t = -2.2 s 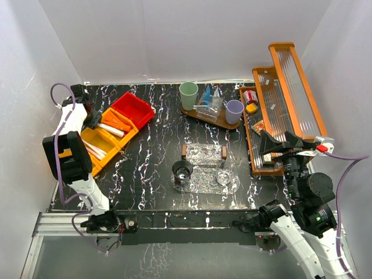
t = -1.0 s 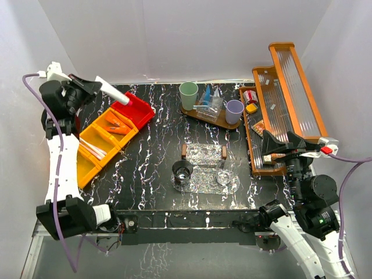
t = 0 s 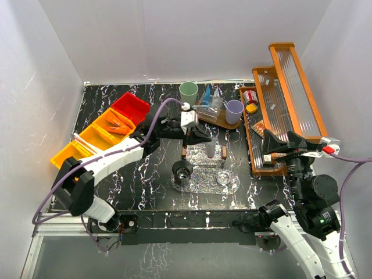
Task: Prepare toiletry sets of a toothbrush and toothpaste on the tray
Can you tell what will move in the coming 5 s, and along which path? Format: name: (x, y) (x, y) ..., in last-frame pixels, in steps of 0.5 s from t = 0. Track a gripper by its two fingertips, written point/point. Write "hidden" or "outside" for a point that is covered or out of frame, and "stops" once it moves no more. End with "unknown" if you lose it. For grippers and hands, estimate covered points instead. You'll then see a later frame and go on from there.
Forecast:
robot's left gripper: (212, 139)/(212, 140) (218, 138)/(218, 138) (219, 137)/(219, 138) (219, 139)/(219, 140) (219, 140)/(219, 141) (219, 142)/(219, 143) (217, 140)/(217, 148) (195, 112)/(202, 133) (125, 110)/(143, 108) (108, 119)/(115, 111) (109, 129)/(114, 120)

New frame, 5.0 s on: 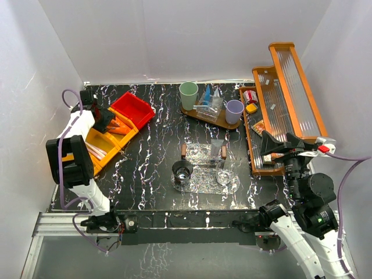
orange toothpaste tube: (116, 130) (116, 130) (116, 130) (116, 128) (114, 123) (121, 107) (168, 89) (183, 117) (187, 127) (188, 131) (189, 131)
robot's left gripper: (109, 129)/(114, 120) (117, 134)/(121, 124) (119, 135)/(122, 125) (121, 136)/(124, 130) (115, 126)/(117, 121) (123, 112)/(125, 107) (171, 108)/(173, 108) (178, 134)/(180, 138) (179, 141)/(181, 145) stops
robot's right gripper: (264, 130)/(287, 132) (262, 130)/(285, 132) (263, 130)/(286, 132) (262, 131)/(285, 133) (261, 131)/(283, 133) (251, 129)/(273, 130) (218, 125)/(237, 121) (197, 119)/(207, 115) (193, 112)/(195, 111) (194, 117)/(199, 115) (192, 122)/(193, 122)

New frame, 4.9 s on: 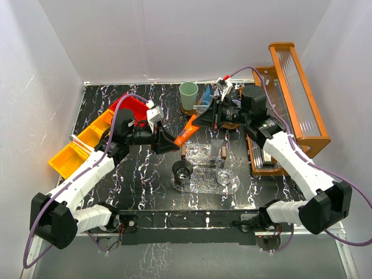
orange toothpaste tube: (188, 131) (193, 130) (195, 134) (199, 139) (203, 142) (204, 143) (205, 145) stops
robot's left gripper: (179, 143)/(180, 147) (161, 123)/(174, 137) (117, 118)/(140, 115) (116, 123)/(139, 119) (115, 122)/(138, 119) (116, 122)/(138, 119) (116, 122)/(138, 119) (116, 122)/(138, 119) (116, 124)/(138, 120) (107, 130)/(129, 124) (69, 147)/(85, 132)
robot's right gripper: (192, 122)/(193, 122) (199, 120)/(200, 120) (195, 127)/(196, 127) (199, 133)/(200, 132) (202, 135)/(203, 135) (204, 135)/(204, 135) (205, 138)/(205, 138) (205, 139)/(206, 139) (204, 140)/(207, 139) (203, 125)/(220, 118) (214, 136)/(234, 128)

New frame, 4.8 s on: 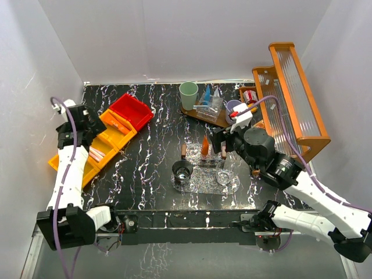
white toothbrush: (90, 146) (90, 146) (90, 146) (90, 146) (90, 146) (88, 148) (93, 120) (152, 106) (170, 131) (185, 158) (184, 161)
robot's left gripper: (78, 140)/(97, 127) (76, 143)/(83, 137) (80, 143)/(84, 140) (80, 144)/(84, 141) (80, 143)/(82, 142) (80, 141)/(81, 140) (84, 113)/(85, 113) (150, 95)/(151, 96) (182, 139)/(182, 140) (187, 153)/(187, 154) (186, 157)/(186, 158)
robot's right gripper: (210, 134)/(229, 126) (215, 138)/(235, 129) (215, 139)/(234, 130) (214, 139)/(233, 130) (213, 139)/(233, 130) (213, 140)/(232, 130) (212, 140)/(232, 130) (221, 131)/(245, 123) (232, 125)/(256, 120) (235, 125)/(259, 122) (238, 124)/(262, 122)

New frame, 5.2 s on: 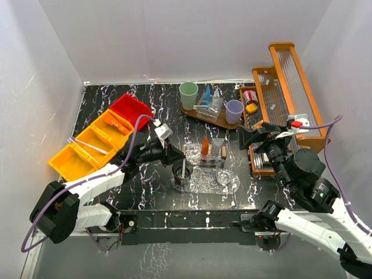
pink toothbrush: (91, 146) (91, 146) (91, 146) (91, 146) (91, 146) (91, 146) (91, 144) (92, 124) (127, 94) (206, 140) (228, 155)
robot's left gripper: (186, 156)/(186, 157) (181, 155)/(185, 159) (150, 121)/(164, 126) (86, 135)/(102, 123) (82, 146)/(89, 137) (86, 147)/(90, 142) (87, 147)/(88, 146) (80, 122)/(81, 121) (133, 82)/(133, 82) (221, 144)/(222, 146) (235, 154)/(236, 155)
robot's right gripper: (238, 125)/(262, 122) (240, 127)/(263, 124) (238, 130)/(262, 126) (227, 136)/(250, 130) (227, 137)/(250, 130) (226, 137)/(250, 130) (226, 137)/(249, 130) (224, 136)/(248, 130) (228, 128)/(251, 124) (243, 124)/(261, 121) (264, 126)/(279, 123)

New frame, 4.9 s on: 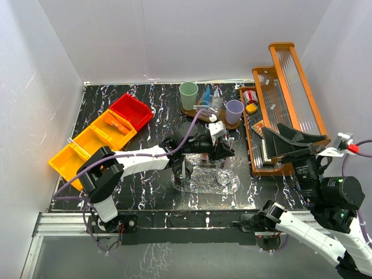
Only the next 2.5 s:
robot's left gripper: (235, 153)/(235, 155) (235, 160)/(236, 161) (230, 159)/(233, 164) (216, 137)/(222, 145) (144, 88)/(164, 94) (83, 87)/(112, 86)
robot's right gripper: (263, 126)/(278, 122) (266, 127)/(281, 124) (266, 127)/(281, 125) (256, 125)/(273, 123) (231, 113)/(253, 111) (221, 103)/(247, 100)

